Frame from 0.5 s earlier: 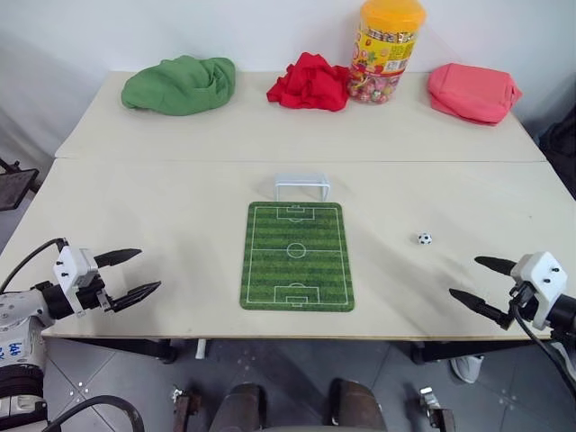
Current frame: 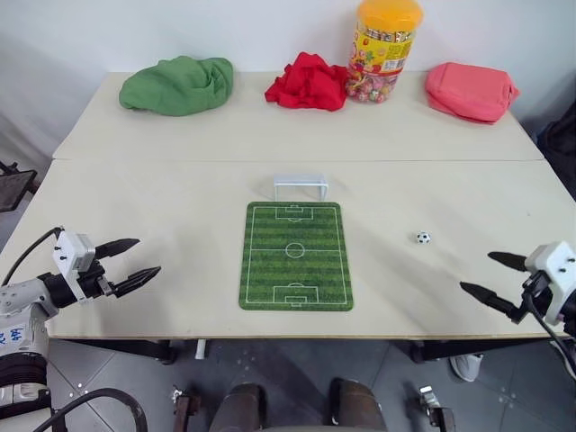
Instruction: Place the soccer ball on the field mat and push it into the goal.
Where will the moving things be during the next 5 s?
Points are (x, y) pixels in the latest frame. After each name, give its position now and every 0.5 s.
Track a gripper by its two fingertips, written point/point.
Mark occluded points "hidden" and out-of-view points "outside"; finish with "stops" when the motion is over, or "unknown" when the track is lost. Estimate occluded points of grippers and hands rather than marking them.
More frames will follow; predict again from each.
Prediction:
small soccer ball: (423, 238) (422, 237) (421, 236) (401, 242) (358, 258) (315, 274) (302, 285) (294, 287) (288, 289) stops
white miniature goal: (301, 186) (299, 186) (298, 186) (296, 185) (295, 185) (293, 185) (292, 185) stops
left gripper: (140, 240)/(161, 267) (160, 236)/(176, 267) (180, 231)/(192, 267) (191, 234)/(200, 272) (197, 244)/(204, 283) (203, 254)/(208, 294) (194, 261)/(200, 302) (193, 264)/(198, 306) (193, 266)/(198, 309) (195, 260)/(200, 303) (196, 256)/(201, 298)
right gripper: (488, 254)/(460, 283) (460, 243)/(435, 270) (432, 231)/(410, 257) (400, 234)/(385, 256) (353, 251)/(346, 270) (307, 268)/(308, 284) (294, 279)/(296, 299) (285, 280)/(288, 305) (277, 279)/(282, 307) (281, 290)/(283, 305) (281, 293)/(282, 298)

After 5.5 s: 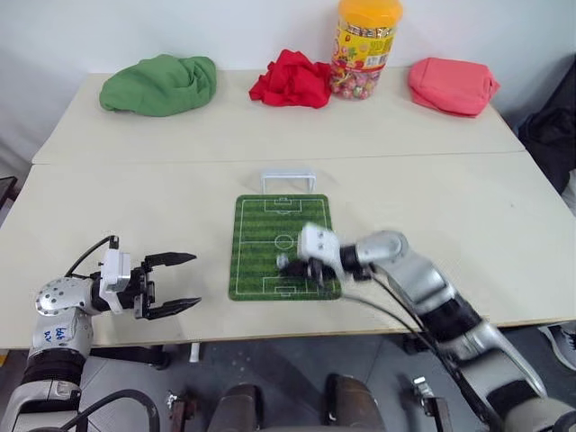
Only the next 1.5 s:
small soccer ball: (283, 262) (275, 190) (269, 175) (274, 174)
left gripper: (197, 257)/(202, 299) (198, 247)/(204, 289) (174, 229)/(190, 261) (134, 229)/(153, 259)
right gripper: (280, 268)/(280, 273) (308, 216)/(309, 220) (376, 229)/(373, 247) (438, 224)/(427, 260)

